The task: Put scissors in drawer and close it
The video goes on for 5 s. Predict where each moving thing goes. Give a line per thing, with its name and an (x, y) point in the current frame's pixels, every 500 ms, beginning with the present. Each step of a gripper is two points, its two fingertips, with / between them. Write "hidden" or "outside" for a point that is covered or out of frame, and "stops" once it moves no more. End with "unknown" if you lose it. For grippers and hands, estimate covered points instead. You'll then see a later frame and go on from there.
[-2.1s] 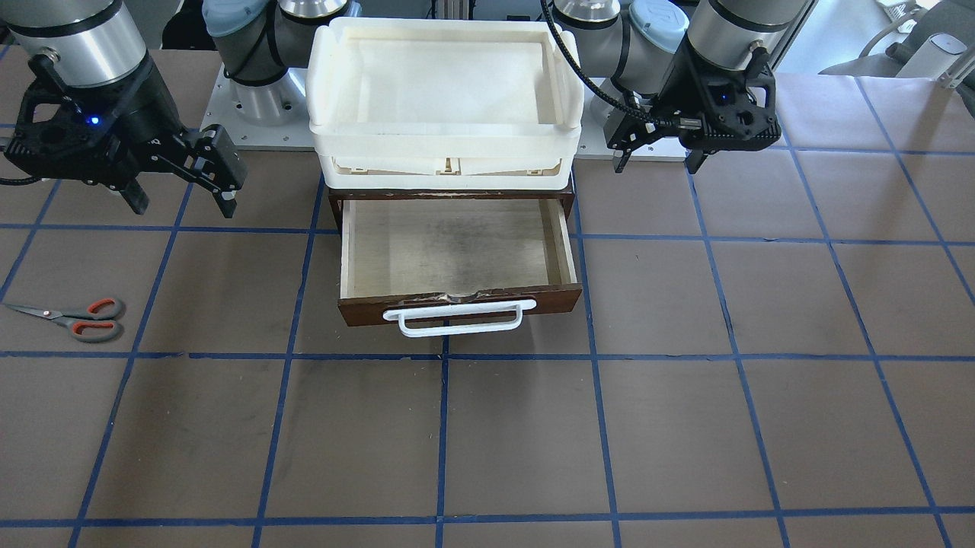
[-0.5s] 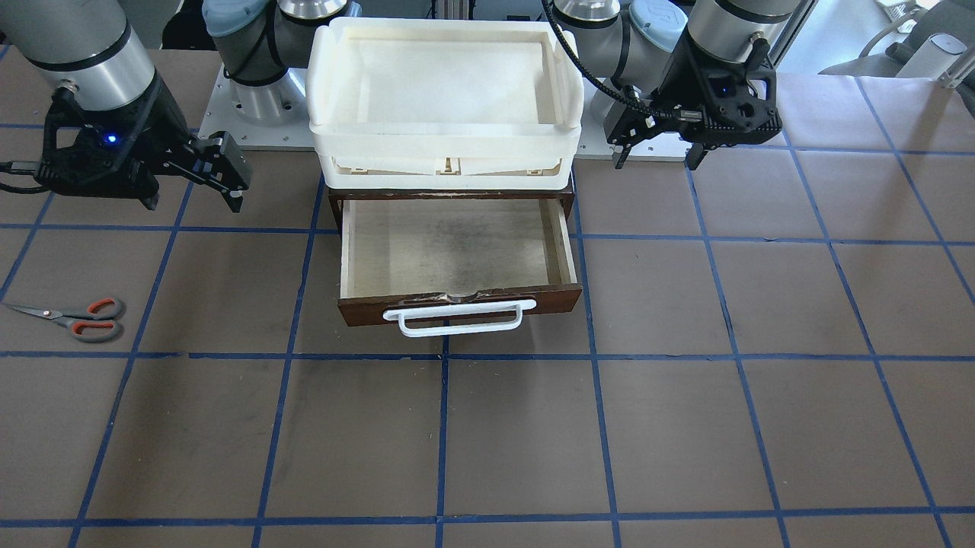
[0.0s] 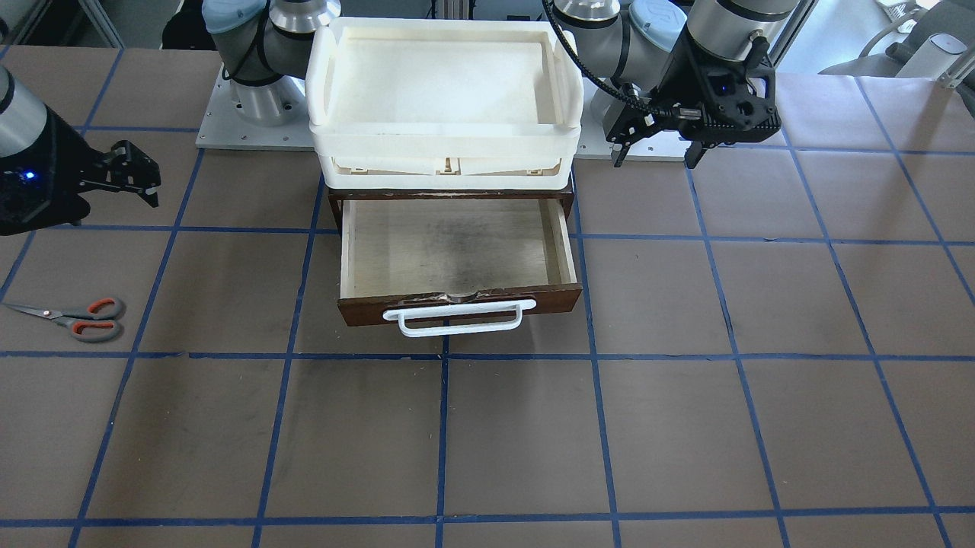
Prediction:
scissors with orange and grey handles: (76, 318) (76, 318) (76, 318) (76, 318) (76, 318) (76, 318) (67, 317) (50, 314) (33, 310) (62, 303) (145, 295)
robot's right gripper: (159, 202)/(85, 217) (91, 214)/(27, 244) (73, 243)/(27, 283) (87, 269)/(52, 309) (78, 290)/(49, 328) (78, 298)/(52, 334) (73, 308)/(60, 326) (55, 309)/(42, 326) (17, 303)/(3, 322) (37, 297)/(22, 319) (152, 288)/(139, 311)

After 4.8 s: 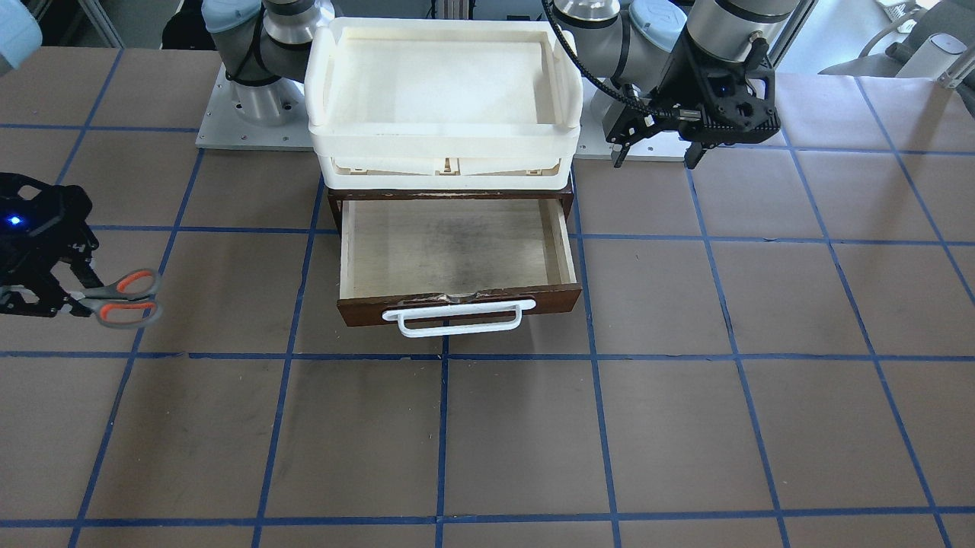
scissors with orange and grey handles: (104, 297) (201, 291) (296, 285) (358, 269) (420, 253) (462, 243) (473, 251) (477, 259) (476, 266) stops
robot's left gripper: (692, 154)/(623, 156) (691, 154)/(623, 156) (694, 155)/(625, 157) (693, 156)/(625, 158) (694, 154)/(625, 156) (690, 153)/(621, 154) (680, 150)/(611, 149) (678, 162)/(611, 162) (678, 169)/(611, 169) (677, 183)/(610, 182) (678, 183)/(611, 183)
robot's right gripper: (98, 290)/(84, 313) (227, 284)/(215, 307) (314, 273)/(302, 295) (397, 256)/(389, 277) (442, 237)/(436, 257) (456, 236)/(452, 256) (467, 247)/(463, 267) (474, 247)/(470, 267) (473, 247)/(469, 266) (464, 236)/(454, 281) (428, 233)/(407, 283)

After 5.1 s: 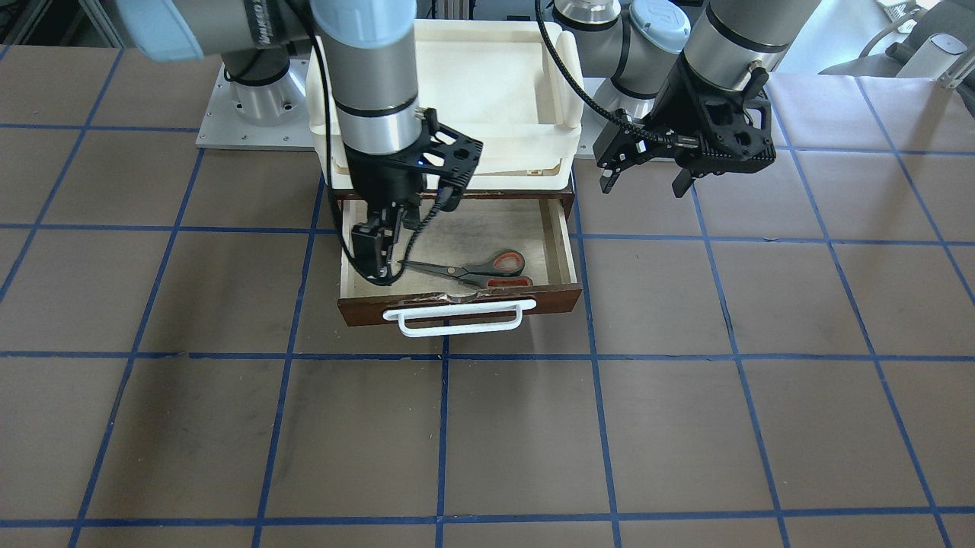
robot's left gripper: (679, 183)/(611, 183) (686, 171)/(617, 170) (685, 181)/(617, 181) (688, 217)/(618, 217) (657, 305)/(585, 300) (592, 369)/(526, 363) (549, 373)/(488, 373) (546, 352)/(487, 354) (549, 335)/(490, 337) (550, 322)/(492, 326) (548, 310)/(491, 315)
robot's right gripper: (414, 232)/(388, 281) (253, 201)/(178, 241) (210, 146)/(116, 164) (219, 137)/(130, 133) (225, 151)/(141, 142) (213, 213)/(128, 204) (224, 211)/(142, 202) (232, 205)/(150, 196) stops

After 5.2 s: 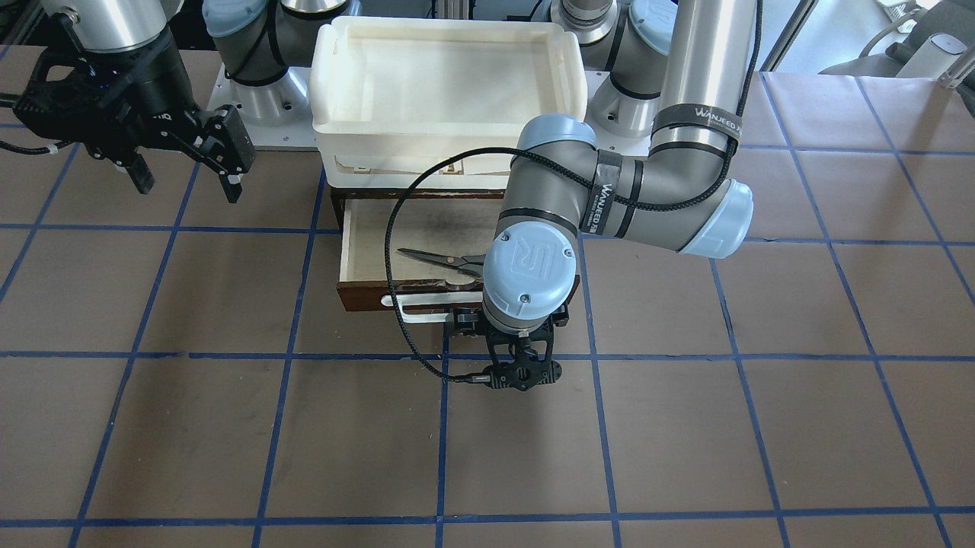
scissors with orange and grey handles: (474, 262) (473, 250) (472, 238) (471, 230) (471, 230) (470, 226) (470, 222) (469, 219) hidden hidden hidden
wooden drawer with white handle: (456, 254) (454, 244) (453, 233) (452, 225) (452, 225) (452, 221) (452, 217) (452, 211) (452, 203) stops
robot's left gripper: (548, 306)/(491, 313) (551, 291)/(494, 298) (548, 273)/(493, 282) (551, 266)/(497, 276) (564, 282)/(508, 294) (560, 274)/(503, 286) (554, 259)/(498, 272) (558, 242)/(503, 256) (559, 232)/(505, 248) (560, 220)/(507, 236) (560, 217)/(507, 235)

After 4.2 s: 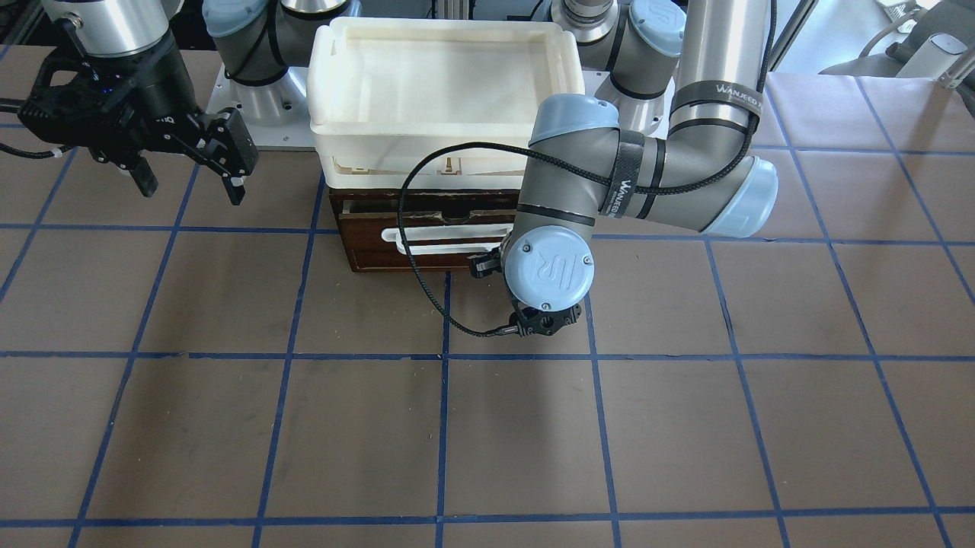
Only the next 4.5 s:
robot's left gripper: (560, 226)/(506, 242) (560, 217)/(507, 235) (560, 214)/(508, 232) (561, 211)/(508, 229) (564, 211)/(510, 230) (565, 256)/(510, 275) (589, 298)/(530, 315) (641, 314)/(573, 324) (717, 292)/(638, 292) (759, 244)/(678, 246)

